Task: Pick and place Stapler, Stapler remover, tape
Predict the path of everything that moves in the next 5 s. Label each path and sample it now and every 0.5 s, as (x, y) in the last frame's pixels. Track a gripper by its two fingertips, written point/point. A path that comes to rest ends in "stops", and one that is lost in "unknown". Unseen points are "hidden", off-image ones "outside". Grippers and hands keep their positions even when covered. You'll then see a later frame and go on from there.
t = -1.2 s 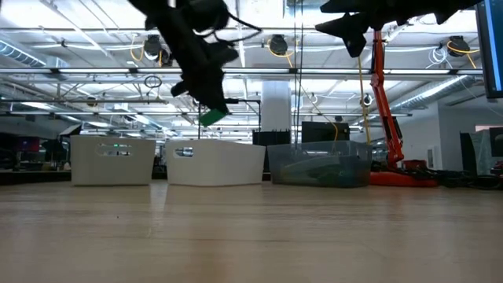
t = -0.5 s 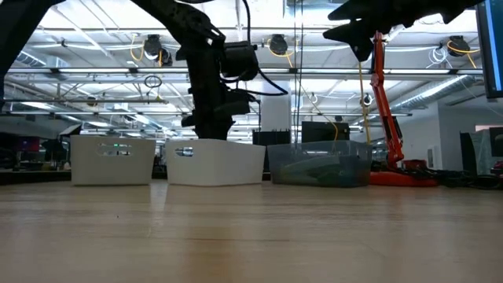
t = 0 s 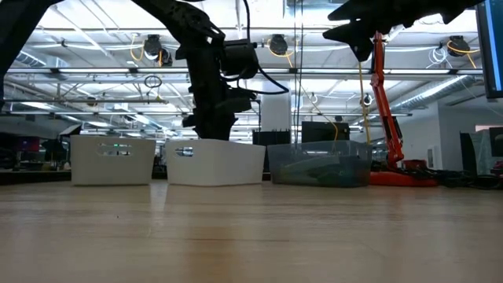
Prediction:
robot's left gripper: (220, 158)/(224, 158) (212, 131)/(226, 126) (201, 47)/(213, 31) outside outside (138, 23)/outside (111, 27)/(95, 0) (116, 49)/(101, 25) (119, 68)/(107, 48) (123, 74)/(108, 55) (123, 75)/(108, 55)
robot's right gripper: (329, 19)/(325, 35) (329, 19)/(326, 35) (328, 26)/(326, 42) (340, 23)/(336, 38) (367, 27)/(363, 41) (387, 39)/(383, 53) (407, 40)/(403, 53) (389, 64)/(388, 75) (394, 83)/(393, 94) (394, 83)/(393, 93) (390, 97)/(391, 106)

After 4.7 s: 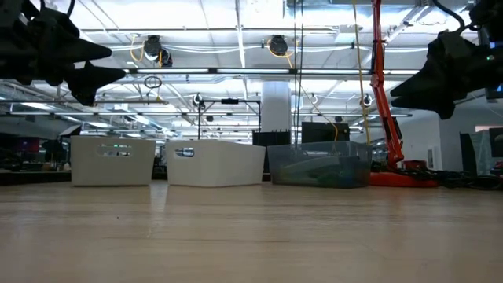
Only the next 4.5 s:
robot's right gripper: (391, 92)/(392, 102) (384, 98)/(385, 108) stops

